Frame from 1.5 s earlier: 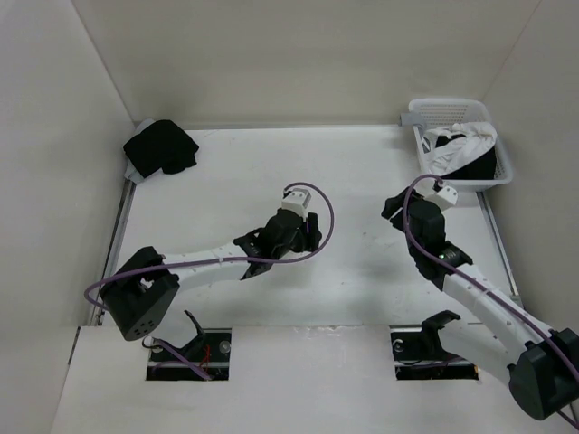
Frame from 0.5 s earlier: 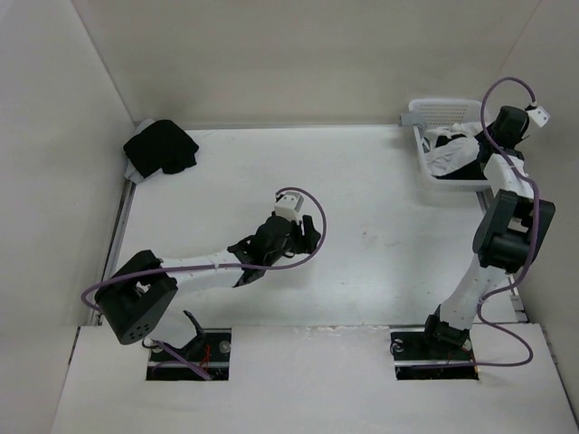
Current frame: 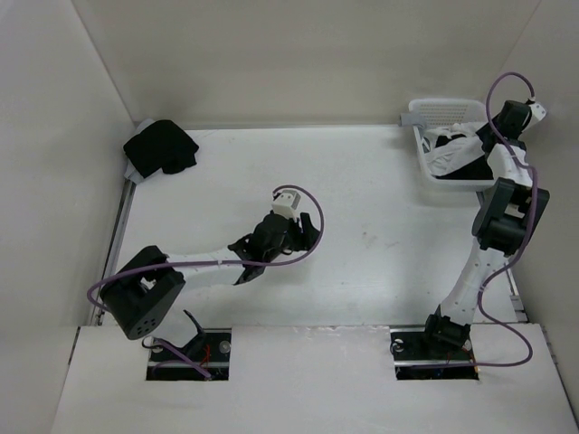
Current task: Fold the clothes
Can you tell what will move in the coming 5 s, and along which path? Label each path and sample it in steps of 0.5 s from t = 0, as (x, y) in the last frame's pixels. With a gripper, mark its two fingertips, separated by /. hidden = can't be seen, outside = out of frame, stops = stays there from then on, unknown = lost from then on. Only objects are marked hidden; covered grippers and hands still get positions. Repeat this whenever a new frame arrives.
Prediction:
white camisole: (462, 147) (462, 148) (461, 148) (476, 144) (376, 89) (343, 250) (342, 254) (342, 254) (342, 254) (338, 251) (333, 248)
robot's left gripper: (302, 228)/(319, 232) (302, 228)/(318, 231) (302, 228)/(318, 230) (306, 230)/(321, 233) (279, 219)/(294, 218) (222, 217)/(234, 208) (301, 254)/(313, 255) (310, 262)/(324, 265) (303, 253)/(316, 255) (307, 251)/(309, 252) (297, 215)/(299, 215)
robot's right gripper: (488, 132)/(494, 139) (493, 142)/(502, 151) (495, 148)/(495, 149) (504, 99)/(504, 99) (439, 56)/(439, 56) (345, 211)/(356, 214) (361, 243)/(363, 245) (357, 263)/(363, 265) (362, 262)/(362, 262) (363, 221)/(363, 221) (381, 178)/(381, 178)

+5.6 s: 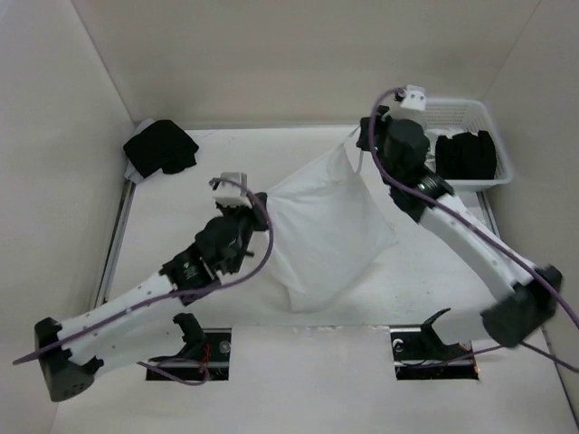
white camisole: (324, 228) (299, 228) (277, 228) (284, 219) (292, 209) (295, 206) (294, 208) (293, 209) (292, 209) stops
robot's left gripper: (263, 191)/(266, 191) (217, 196)/(227, 189) (205, 238)/(217, 230) (213, 240)/(215, 238) (216, 255)/(224, 248) (239, 233)/(252, 228) (269, 172)/(277, 170) (281, 170)/(290, 170) (280, 173)/(284, 173) (277, 169)/(280, 168) (271, 162)/(273, 162)
robot's right gripper: (363, 118)/(363, 118) (351, 160)/(353, 161) (336, 243)/(347, 247) (341, 216)/(341, 216) (357, 176)/(363, 180) (347, 212)/(352, 214) (354, 197)/(361, 201) (351, 197)/(358, 202) (350, 193)/(357, 198) (350, 186)/(356, 192) (346, 174)/(353, 180)

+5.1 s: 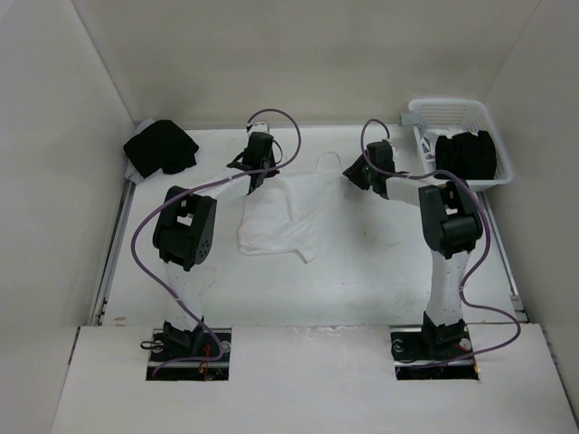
white camisole: (288, 209) (300, 192) (322, 174) (308, 197) (283, 196) (280, 184) stops
robot's left gripper: (269, 167)/(272, 167) (265, 157)/(268, 156) (260, 145)/(263, 145) (255, 174)/(258, 174) (240, 146)/(246, 142) (240, 211)/(244, 209) (240, 229)/(247, 226) (243, 223)/(247, 222) (234, 204)/(237, 202) (239, 231)/(246, 228) (237, 230)/(246, 227)
robot's right gripper: (345, 173)/(350, 178) (348, 173)/(348, 173) (397, 136)/(397, 136) (359, 174)/(359, 174) (337, 142)/(340, 143) (344, 198)/(344, 198) (340, 200)/(340, 200) (337, 205)/(337, 205) (328, 201)/(334, 205) (329, 215)/(335, 218) (329, 217)/(336, 220)

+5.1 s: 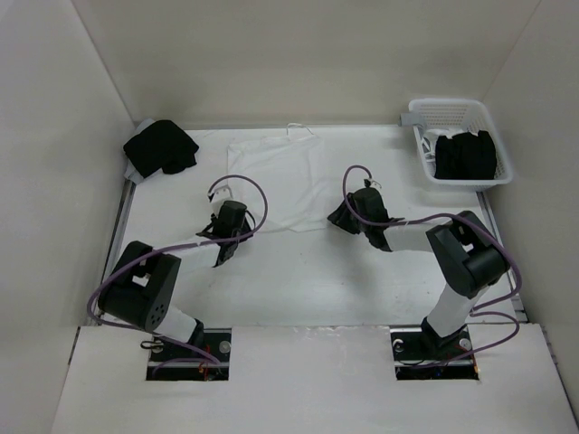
white camisole: (280, 184) (280, 184) (278, 190) (276, 198) (274, 203) (277, 214) (286, 241) (296, 241) (299, 244) (301, 247) (318, 214)
robot's left gripper: (237, 230)/(246, 227) (242, 224)/(244, 223) (241, 205)/(243, 204) (218, 226)/(220, 225) (223, 227)/(225, 226) (224, 226)/(226, 225) (217, 229)/(218, 227) (221, 228)/(222, 226) (226, 226)/(227, 225) (229, 225)/(231, 223) (225, 216)/(227, 215)
robot's right gripper: (329, 217)/(336, 220) (330, 217)/(335, 220) (332, 212)/(332, 212) (320, 266)/(326, 264) (309, 234)/(317, 237) (313, 210)/(313, 210) (307, 255)/(307, 255) (307, 241)/(307, 241) (310, 228)/(310, 228) (322, 241)/(322, 241) (347, 159)/(347, 159)

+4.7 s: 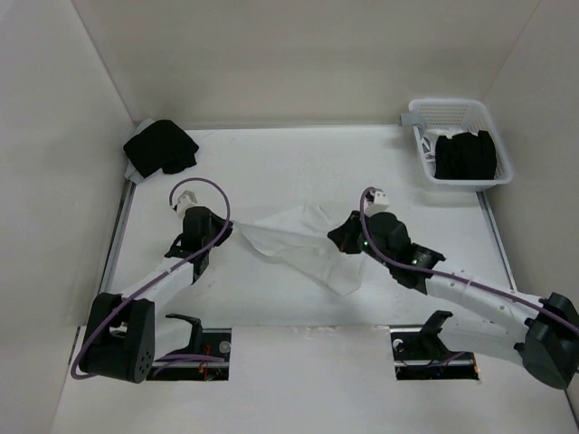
white camisole: (306, 246) (325, 195) (299, 219) (287, 231) (287, 231) (287, 231) (289, 227) (295, 218) (274, 224) (287, 134) (282, 184)
robot's left gripper: (229, 223)/(230, 222) (222, 208)/(223, 207) (225, 229)/(227, 228) (224, 232)/(226, 231) (226, 232)/(227, 231) (225, 234)/(227, 233) (224, 231)/(226, 230) (194, 171)/(195, 170) (201, 151)/(202, 150) (202, 106)/(204, 104) (215, 223)/(217, 221)
robot's right gripper: (329, 232)/(329, 232) (350, 146)/(350, 146) (354, 244)/(356, 245) (324, 263)/(328, 264) (317, 271)/(322, 273) (317, 276)/(320, 278) (323, 265)/(323, 265) (390, 199)/(390, 199) (352, 158)/(352, 158) (356, 84)/(356, 84) (337, 224)/(337, 224)

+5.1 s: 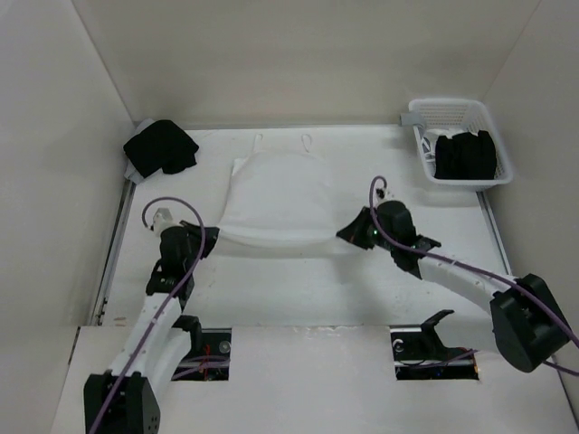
white camisole: (280, 198) (276, 239) (276, 224) (276, 213) (276, 210) (276, 210) (276, 210) (276, 218) (275, 235) (269, 273) (279, 263)
robot's left gripper: (215, 229)/(216, 227) (220, 257)/(222, 256) (213, 219)/(214, 217) (218, 182)/(220, 180) (209, 203)/(214, 196) (216, 239)/(221, 232) (218, 235)/(221, 232) (220, 232)/(221, 230) (215, 220)/(216, 219) (200, 233)/(201, 232) (223, 232)/(225, 231)
robot's right gripper: (337, 232)/(337, 232) (332, 283)/(332, 283) (338, 220)/(338, 220) (327, 181)/(327, 181) (337, 195)/(338, 195) (328, 233)/(334, 236) (325, 231)/(330, 234) (326, 232)/(326, 232) (331, 231)/(331, 231) (343, 272)/(343, 272) (347, 232)/(347, 232)

